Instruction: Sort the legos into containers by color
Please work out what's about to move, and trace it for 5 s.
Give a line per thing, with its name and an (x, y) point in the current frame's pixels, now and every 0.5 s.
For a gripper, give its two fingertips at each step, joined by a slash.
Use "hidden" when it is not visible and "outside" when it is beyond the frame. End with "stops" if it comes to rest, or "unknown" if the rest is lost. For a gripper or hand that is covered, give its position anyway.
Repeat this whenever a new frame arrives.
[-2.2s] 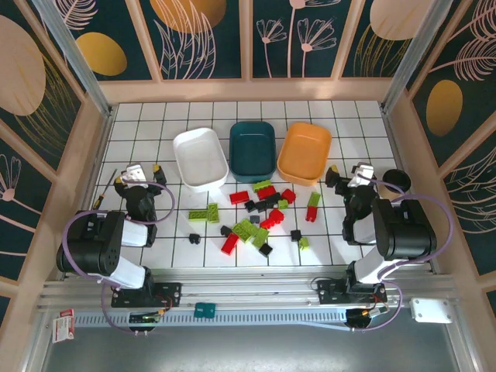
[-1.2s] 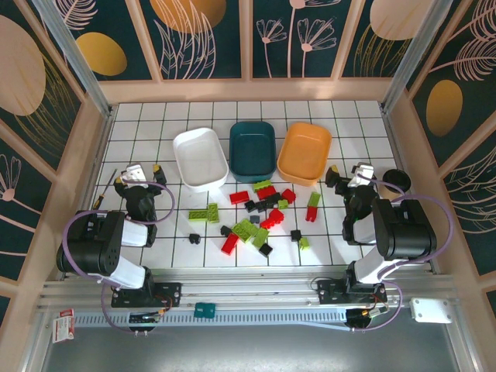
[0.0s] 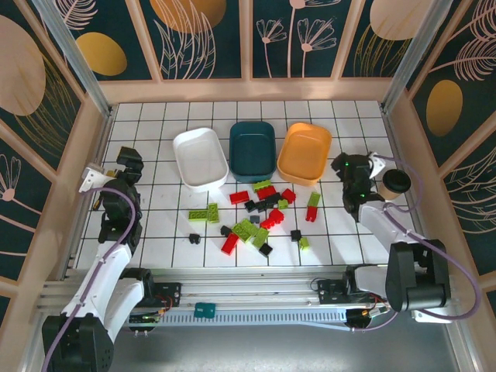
small red lego brick: (312, 214) (312, 214) hidden hidden (292, 162) hidden (289, 164) stops
flat green lego brick: (314, 199) hidden hidden (306, 192) stops
rounded black lego piece: (195, 239) (195, 239) (195, 239) (195, 239) (195, 239) (195, 239) hidden hidden hidden hidden (205, 170)
robot's left gripper: (111, 170)/(123, 149) (152, 178)/(164, 161) (157, 183)/(169, 167) (162, 188)/(176, 173) (165, 194)/(180, 180) (167, 204)/(183, 193) (181, 236)/(199, 230) (184, 237)/(196, 235) (197, 197)/(205, 195) (196, 162)/(209, 158) (197, 154)/(222, 148)
robot's right gripper: (345, 159)/(362, 176) (309, 201)/(328, 210) (304, 211)/(319, 217) (301, 206)/(309, 207) (298, 154)/(305, 156) (288, 152)/(307, 157) (291, 172)/(310, 177) (294, 170)/(313, 176) (297, 177)/(316, 183) (295, 192)/(314, 198) (298, 215)/(316, 220)

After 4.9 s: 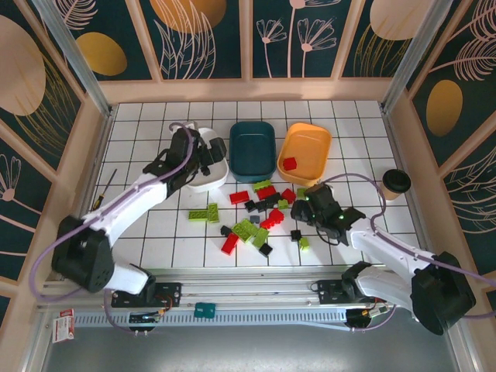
small green lego brick: (304, 243) hidden hidden hidden hidden hidden hidden (245, 151) stops
robot's left gripper: (195, 152)/(219, 145) (188, 193)/(211, 187) (186, 198)/(209, 190) (186, 198)/(209, 191) (186, 199)/(209, 192) (185, 198)/(208, 191) (180, 200)/(204, 193) (181, 205)/(205, 198) (183, 216)/(203, 211) (192, 204)/(211, 201) (202, 203)/(219, 202)
robot's right gripper: (297, 209)/(316, 214) (294, 235)/(310, 238) (295, 249)/(311, 251) (295, 247)/(306, 247) (297, 242)/(305, 242) (280, 213)/(287, 214) (255, 145)/(260, 146) (252, 148)/(267, 150) (267, 191)/(284, 192) (273, 197)/(290, 199) (276, 197)/(292, 199)

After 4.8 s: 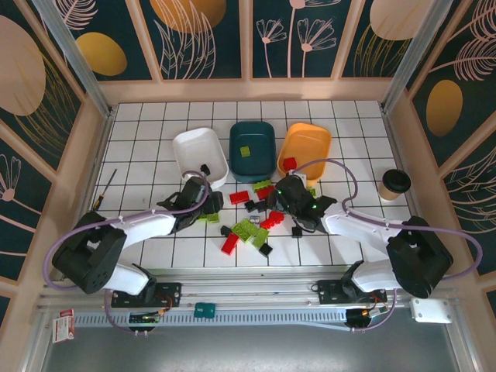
long green lego brick: (213, 212) (213, 213) (213, 214) (225, 193) (244, 159) (244, 164) stops
robot's left gripper: (198, 199)/(217, 197) (206, 206)/(219, 206) (209, 206)/(218, 206) (223, 182)/(230, 181) (241, 148)/(248, 148) (227, 150)/(250, 149) (200, 184)/(224, 182) (193, 198)/(217, 194) (187, 201)/(211, 196) (184, 205)/(208, 199) (200, 217)/(223, 216)
robot's right gripper: (275, 198)/(291, 200) (279, 198)/(295, 201) (281, 200)/(297, 203) (284, 201)/(300, 204) (286, 203)/(302, 206) (280, 208)/(296, 210) (260, 250)/(276, 245) (263, 251)/(274, 247) (247, 218)/(254, 215) (207, 156)/(214, 154) (210, 160)/(225, 158)

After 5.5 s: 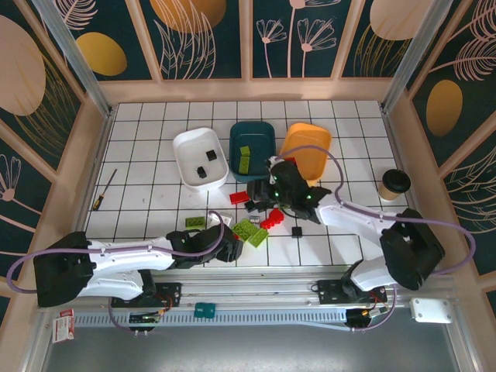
long red lego brick: (230, 243) hidden (265, 193) (274, 188) (287, 180) (299, 173) stops
square black lego brick: (297, 232) (297, 232) (297, 232) hidden hidden hidden hidden hidden hidden (196, 147) (196, 147)
robot's left gripper: (219, 238)/(238, 244) (220, 240)/(232, 244) (248, 208)/(256, 210) (289, 157)/(296, 159) (295, 153)/(314, 156) (255, 155)/(280, 160) (193, 198)/(219, 196) (172, 214)/(198, 207) (178, 221)/(204, 217) (181, 216)/(207, 212) (186, 221)/(205, 218)
robot's right gripper: (250, 186)/(265, 186) (263, 189)/(279, 190) (281, 189)/(297, 192) (296, 190)/(311, 196) (293, 209)/(309, 215) (291, 226)/(306, 229) (284, 225)/(291, 225) (215, 167)/(221, 166) (194, 156)/(209, 153) (220, 172)/(236, 169) (235, 175)/(251, 174)

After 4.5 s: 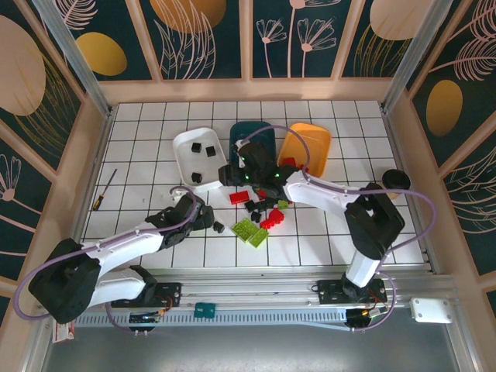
robot's left gripper: (181, 216)/(206, 212) (186, 220)/(205, 218) (197, 202)/(213, 201) (236, 152)/(251, 151) (248, 144)/(267, 144) (237, 148)/(259, 147) (205, 206)/(226, 204) (211, 221)/(229, 220) (215, 223)/(222, 223) (205, 176)/(212, 175) (195, 161)/(204, 158)
robot's right gripper: (222, 173)/(238, 170) (236, 176)/(252, 174) (249, 181)/(265, 181) (264, 190)/(280, 190) (273, 194)/(289, 195) (275, 196)/(292, 197) (272, 199)/(288, 200) (271, 200)/(287, 201) (271, 201)/(287, 202) stops

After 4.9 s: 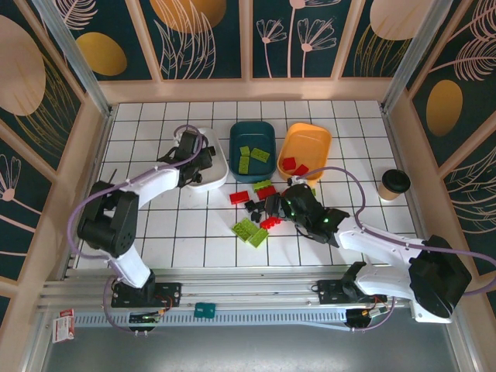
robot's left gripper: (197, 159)/(204, 157) (192, 152)/(212, 145) (187, 180)/(209, 172) (184, 193)/(205, 185) (185, 194)/(205, 186) (185, 198)/(206, 191) (185, 201)/(206, 193) (185, 201)/(206, 193) (190, 204)/(211, 197) (204, 208)/(225, 207) (244, 213)/(264, 221)
robot's right gripper: (270, 201)/(286, 203) (264, 215)/(281, 214) (272, 211)/(289, 213) (270, 210)/(286, 215) (279, 210)/(287, 213) (281, 207)/(294, 210) (274, 219)/(290, 216) (275, 218)/(283, 216) (291, 170)/(299, 171) (302, 155)/(316, 160) (294, 159)/(310, 164)

